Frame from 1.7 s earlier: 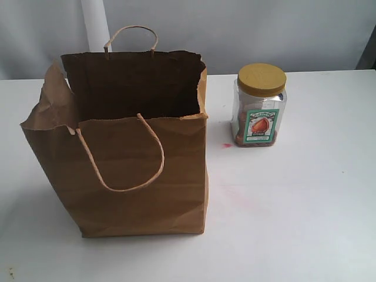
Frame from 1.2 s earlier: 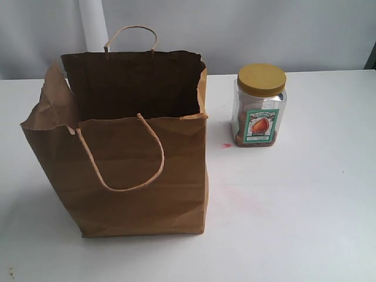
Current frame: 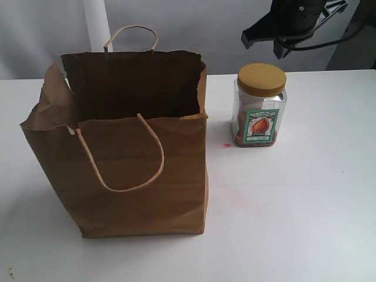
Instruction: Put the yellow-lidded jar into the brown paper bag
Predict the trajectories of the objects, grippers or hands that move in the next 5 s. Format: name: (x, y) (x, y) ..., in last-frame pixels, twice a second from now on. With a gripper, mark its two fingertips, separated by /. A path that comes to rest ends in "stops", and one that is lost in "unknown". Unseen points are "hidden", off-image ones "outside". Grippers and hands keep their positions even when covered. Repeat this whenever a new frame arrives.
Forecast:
robot's right gripper: (278, 54)/(278, 54) (269, 61)/(276, 58) (247, 68)/(295, 48) (247, 66)/(294, 46) (245, 65)/(292, 44) (232, 65)/(279, 50) (233, 82)/(278, 66) (234, 78)/(279, 61) (237, 79)/(282, 60) (236, 88)/(280, 71) (237, 87)/(279, 73)

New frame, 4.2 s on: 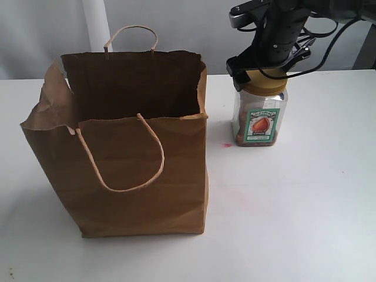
yellow-lidded clear jar: (260, 105) (260, 105) (260, 106) (271, 72) (281, 38) (273, 10) (192, 8) (126, 13) (117, 49) (119, 88) (123, 118)
robot's right gripper: (239, 87)/(282, 68) (237, 87)/(279, 72) (238, 87)/(280, 73) (257, 50)/(306, 32) outside outside outside outside outside (59, 47)/(120, 11) (78, 108)/(129, 73)

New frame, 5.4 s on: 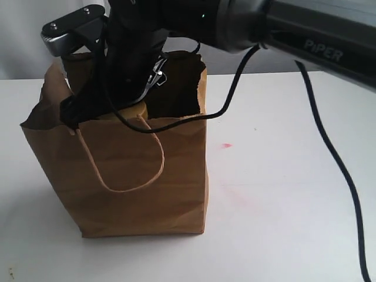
robot's right gripper: (84, 133)/(131, 99) (91, 156)/(134, 122) (89, 156)/(132, 122) (89, 156)/(132, 122) (90, 157)/(133, 123) (90, 160)/(134, 124) (93, 168)/(138, 131) (84, 141)/(134, 103) (91, 88)/(132, 64) outside (334, 210)/(334, 210)

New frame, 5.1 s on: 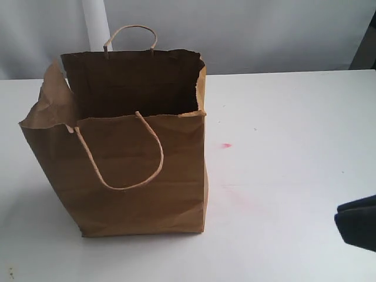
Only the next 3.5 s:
robot's right gripper: (342, 224)/(342, 224) (366, 253)/(366, 253) outside outside outside outside stops

